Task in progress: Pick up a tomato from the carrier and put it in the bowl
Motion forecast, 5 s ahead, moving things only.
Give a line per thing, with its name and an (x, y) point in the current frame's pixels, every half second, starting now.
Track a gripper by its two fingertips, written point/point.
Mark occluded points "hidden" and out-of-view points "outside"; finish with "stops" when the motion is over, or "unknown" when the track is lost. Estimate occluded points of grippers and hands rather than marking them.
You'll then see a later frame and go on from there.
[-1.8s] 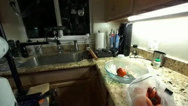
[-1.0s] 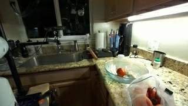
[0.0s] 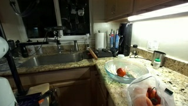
gripper: (82, 24)/(75, 30) (82, 23)/(76, 30) (85, 22)/(78, 29) (91, 22)/(83, 29) (97, 27)/(89, 33) (102, 30)/(93, 35) (106, 29)/(96, 36) (105, 31)/(96, 37) (109, 39)/(100, 43) (118, 49)/(108, 49) (131, 53)/(117, 51)

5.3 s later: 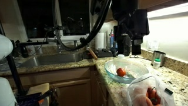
gripper: (136, 55)/(122, 53) (148, 57)/(130, 55) (166, 57)/(143, 55) (180, 58)/(152, 56) (183, 59)/(153, 56) (176, 62)/(150, 58) (170, 71)/(147, 65) (164, 77)/(143, 70) (161, 85)/(141, 76) (160, 91)/(141, 80) (164, 94)/(144, 83)

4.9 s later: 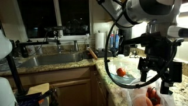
gripper: (163, 94)/(144, 82) (163, 94)/(144, 83) (162, 96)/(143, 85) (162, 99)/(145, 87) (161, 104)/(145, 90) (161, 105)/(147, 92) (161, 103)/(147, 90) (157, 95)/(145, 85) (157, 95)/(145, 85) (156, 94)/(144, 84) (155, 93)/(144, 83)

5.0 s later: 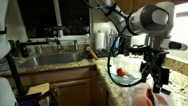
white mesh produce bag: (149, 94) (149, 95) (149, 95) (149, 95) (149, 95) (149, 95) (150, 95) (150, 95) (151, 96) (152, 96) (152, 96)
gripper: (155, 93)/(144, 83) (150, 95)/(142, 87) (146, 94)/(142, 90) (149, 98)/(144, 93) (148, 101)/(143, 96) (148, 102)/(143, 96) (151, 102)/(146, 96) (152, 102)/(147, 96) (153, 104)/(148, 98) (156, 104)/(151, 98) outside/(153, 102)

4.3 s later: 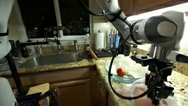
white mesh produce bag: (152, 96) (152, 96) (153, 97) (153, 97) (153, 97) (153, 97) (153, 97) (154, 97) (155, 98) stops
gripper: (155, 104)/(150, 98) outside/(152, 100) outside/(158, 105) outside outside outside outside outside outside outside outside

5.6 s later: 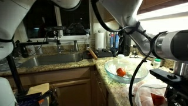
gripper: outside outside outside outside outside outside outside outside outside outside outside/(160, 105)

